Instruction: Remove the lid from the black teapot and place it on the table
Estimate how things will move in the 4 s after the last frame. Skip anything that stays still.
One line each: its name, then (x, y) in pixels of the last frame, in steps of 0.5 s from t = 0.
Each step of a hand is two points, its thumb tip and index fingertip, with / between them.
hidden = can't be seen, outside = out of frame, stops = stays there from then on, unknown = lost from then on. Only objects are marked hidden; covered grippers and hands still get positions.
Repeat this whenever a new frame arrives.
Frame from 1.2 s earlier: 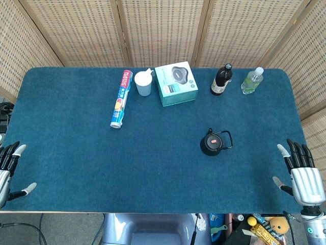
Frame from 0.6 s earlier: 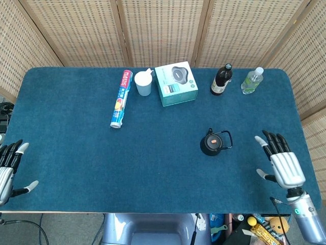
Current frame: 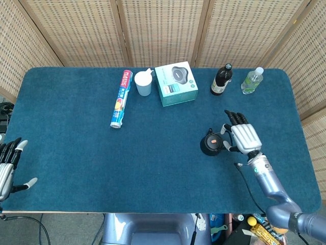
black teapot lid: (213, 142) (213, 142) (213, 142) (213, 142) (213, 142) (213, 141) (203, 149) (195, 161) (193, 163)
right robot hand: (224, 142)/(222, 133) (217, 143)/(215, 135) (214, 145)/(212, 139) (213, 144)/(211, 138) (213, 144)/(211, 140) (213, 143)/(211, 139) (202, 151)/(200, 147) (197, 164)/(191, 156) (219, 167)/(211, 141)

